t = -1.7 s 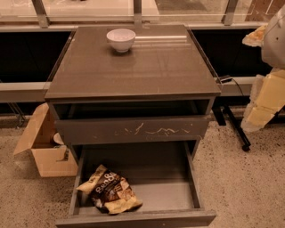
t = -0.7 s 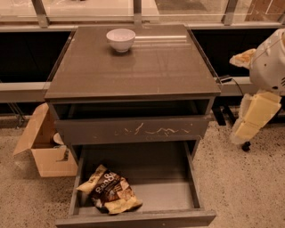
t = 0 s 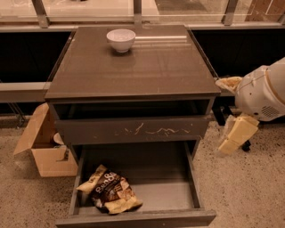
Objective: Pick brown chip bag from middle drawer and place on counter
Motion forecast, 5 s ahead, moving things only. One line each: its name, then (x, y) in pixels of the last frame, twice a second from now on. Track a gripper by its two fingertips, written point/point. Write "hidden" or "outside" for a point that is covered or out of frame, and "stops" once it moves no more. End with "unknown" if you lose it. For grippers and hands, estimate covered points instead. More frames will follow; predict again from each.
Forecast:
robot gripper: (216, 83)/(219, 154) (210, 91)/(213, 160) (199, 106)/(201, 169) (187, 122)/(187, 179) (175, 132)/(172, 186) (166, 140)/(164, 193) (157, 149)/(155, 201) (152, 151)/(147, 200) (149, 150)/(140, 196) (144, 150)/(134, 194) (136, 154)/(124, 198)

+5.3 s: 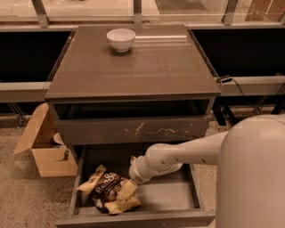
brown chip bag: (110, 191) (110, 191) (110, 191) (110, 188) (111, 187) (113, 185) (118, 183) (118, 180) (116, 174) (114, 167) (112, 159)
robot gripper: (132, 157)/(118, 201) (127, 160)/(113, 201) (122, 165)/(109, 199) (116, 172)/(108, 191) (114, 175)/(111, 184) (116, 176)/(116, 179) (121, 174)/(122, 178) (120, 171)/(122, 175) (119, 165)/(121, 169) (118, 156)/(120, 161) (117, 148)/(119, 153)

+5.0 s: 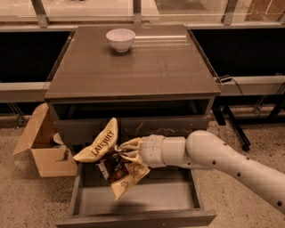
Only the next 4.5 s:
brown chip bag: (112, 159) (109, 142) (106, 124) (104, 109) (102, 101) (86, 74) (75, 48) (74, 48) (78, 48) (80, 58)
robot gripper: (117, 148)/(119, 153) (116, 128)/(117, 135) (114, 108)/(116, 117) (113, 92)/(114, 102) (111, 83)/(113, 94) (94, 56)/(96, 66) (82, 28)/(83, 38) (81, 29)/(82, 39) (82, 30)/(83, 39) (88, 16)/(93, 53)

